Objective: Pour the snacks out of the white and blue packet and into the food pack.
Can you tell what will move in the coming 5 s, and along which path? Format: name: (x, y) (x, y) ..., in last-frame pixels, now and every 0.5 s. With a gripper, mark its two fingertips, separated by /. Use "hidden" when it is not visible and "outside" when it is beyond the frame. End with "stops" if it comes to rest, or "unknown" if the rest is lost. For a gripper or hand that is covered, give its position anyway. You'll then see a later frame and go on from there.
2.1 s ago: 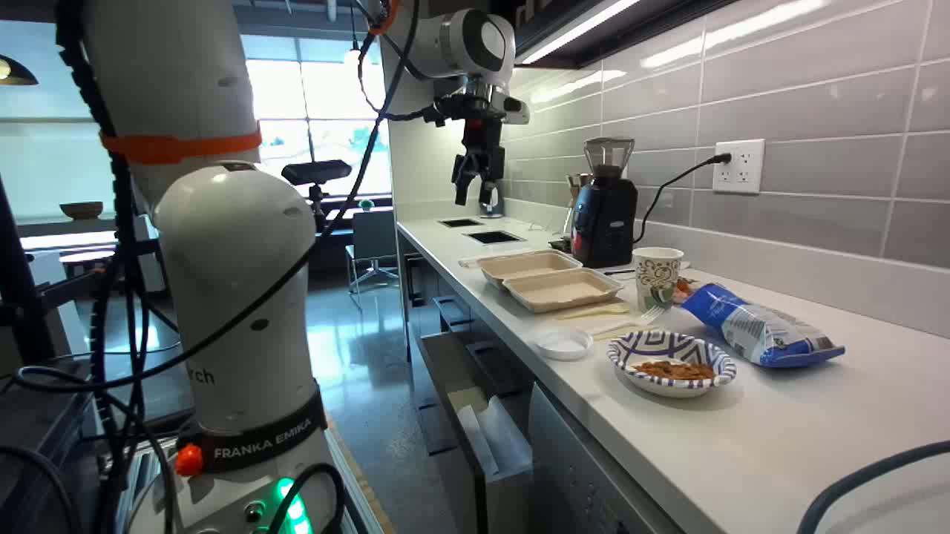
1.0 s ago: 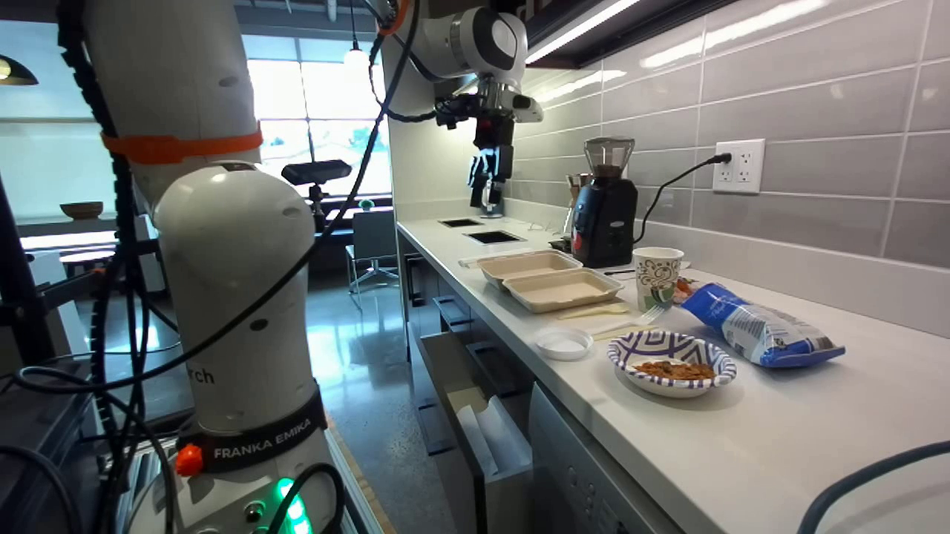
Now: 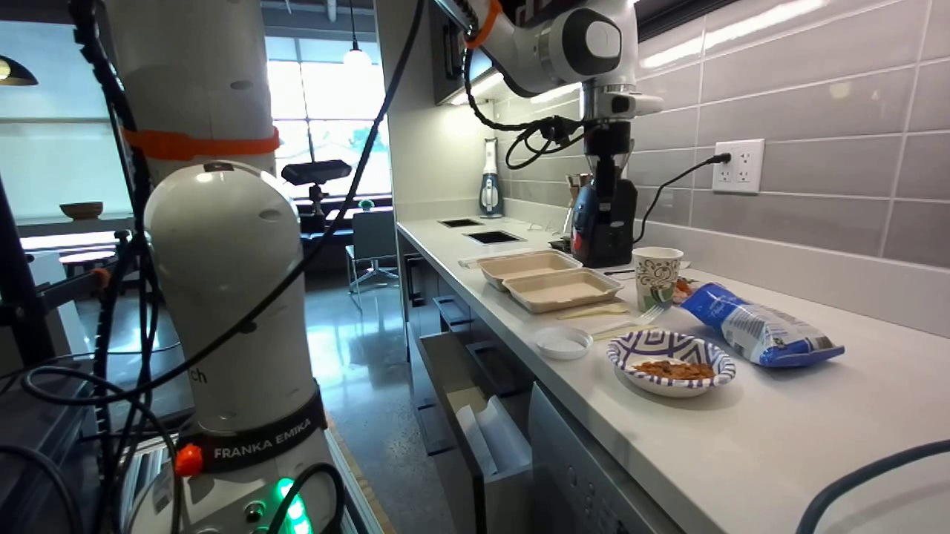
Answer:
gripper: (606, 224)/(606, 218) (620, 226)/(624, 220) (691, 245)/(701, 235) (742, 267)/(755, 256) (747, 292)/(765, 281) (733, 307)/(757, 297) (720, 314)/(747, 304) (724, 316)/(739, 311) (732, 315)/(733, 314) (743, 297)/(754, 292) (770, 290)/(802, 278)

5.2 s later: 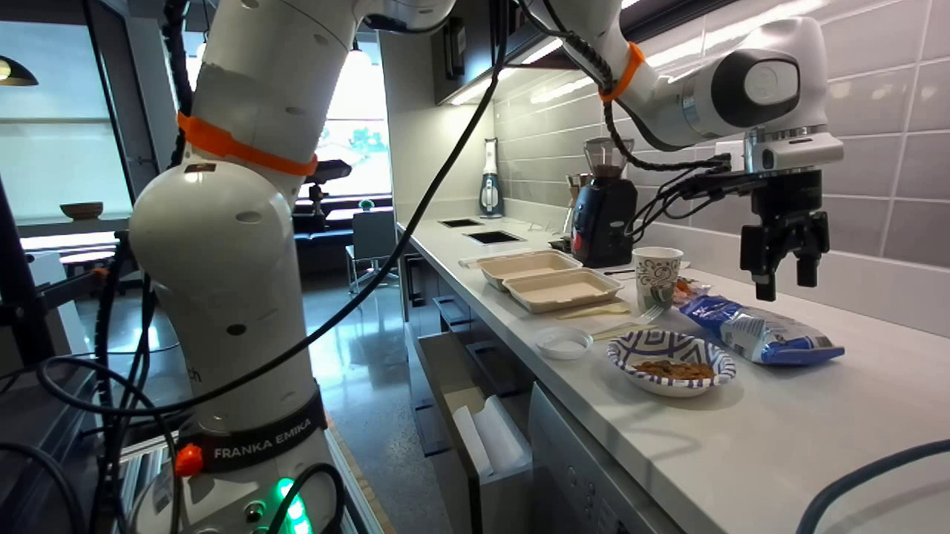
white and blue snack packet: (758, 331) (761, 333) (764, 334) (767, 331) (768, 325) (774, 308) (802, 273) (788, 228) (733, 198) (684, 180) (664, 184)
gripper: (770, 301)/(807, 287) (763, 325)/(798, 311) (769, 336)/(797, 321) (780, 336)/(789, 330) (785, 333)/(786, 332) (789, 311)/(790, 310) (821, 272)/(822, 272) (810, 222)/(810, 222) (753, 186)/(753, 186) (703, 173)/(703, 172) (674, 175)/(674, 175)

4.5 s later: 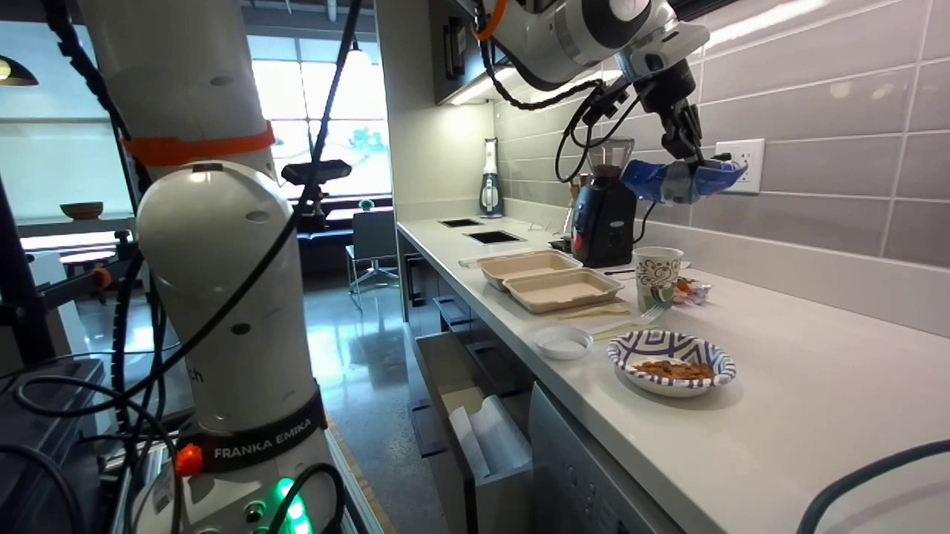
white and blue snack packet: (681, 179) (663, 184) (644, 189) (628, 191) (620, 189) (609, 194) (582, 202) (570, 204) (556, 205) (548, 202) (550, 197)
gripper: (700, 172)/(701, 172) (674, 175)/(674, 174) (669, 174)/(669, 173) (650, 175)/(650, 175) (639, 170)/(639, 170) (629, 176)/(629, 176) (600, 184)/(599, 184) (585, 188)/(585, 188) (568, 192)/(567, 192) (560, 185)/(560, 185) (562, 180)/(562, 179)

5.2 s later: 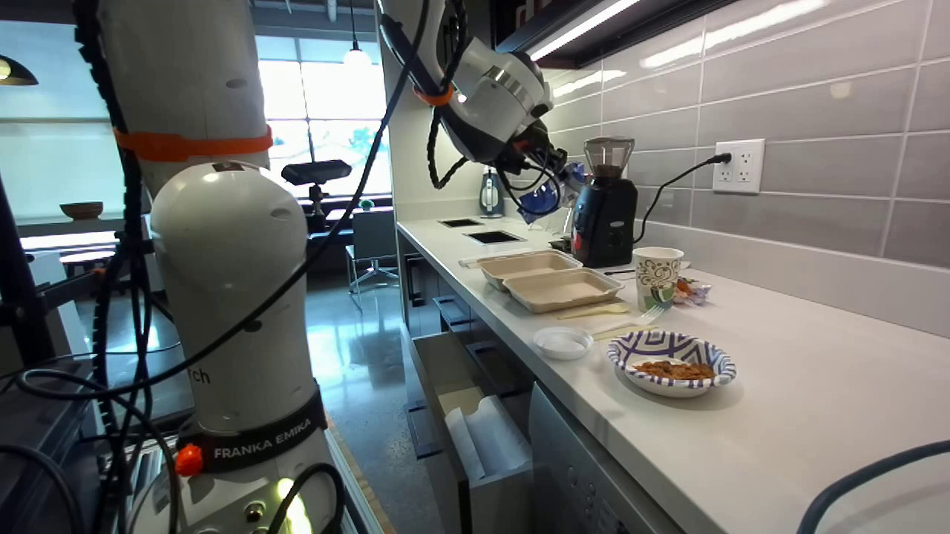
white and blue snack packet: (551, 194) (551, 197) (550, 204) (550, 207) (549, 217) (553, 220) (564, 201) (575, 183) (590, 174) (633, 174) (691, 176)
gripper: (563, 176)/(563, 176) (562, 178)/(561, 178) (561, 189)/(560, 189) (562, 191)/(562, 191) (563, 199)/(563, 199) (559, 221)/(559, 221) (559, 207)/(558, 206) (587, 174)/(587, 174) (604, 161)/(604, 161) (659, 158)/(658, 158) (720, 154)/(720, 154)

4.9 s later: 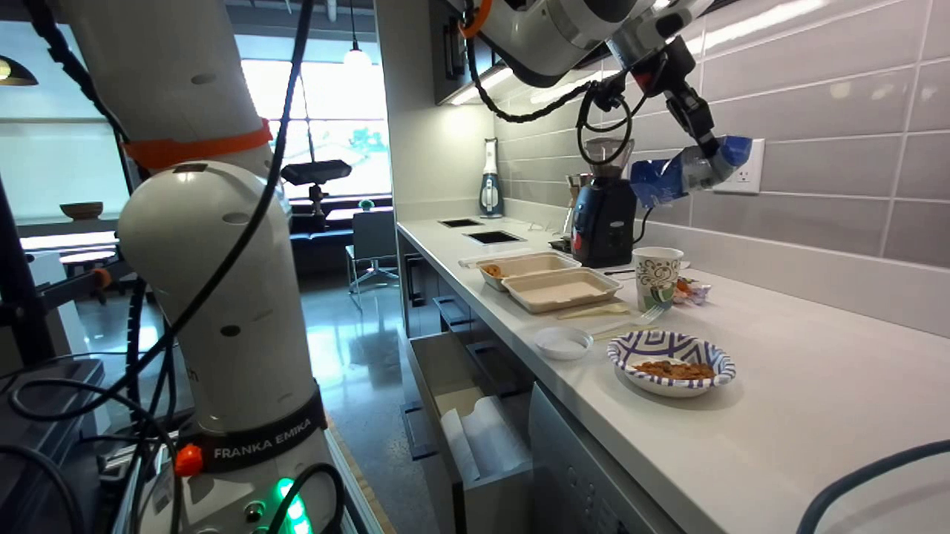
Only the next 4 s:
white and blue snack packet: (687, 172) (717, 198) (727, 242) (729, 277) (730, 297) (735, 319) (739, 329) stops
gripper: (715, 153)/(715, 152) (750, 178)/(749, 178) (758, 227)/(757, 227) (753, 269)/(752, 269) (758, 286)/(757, 286) (761, 299)/(757, 297) (784, 288)/(758, 276) (797, 257)/(763, 242) (798, 221)/(763, 211)

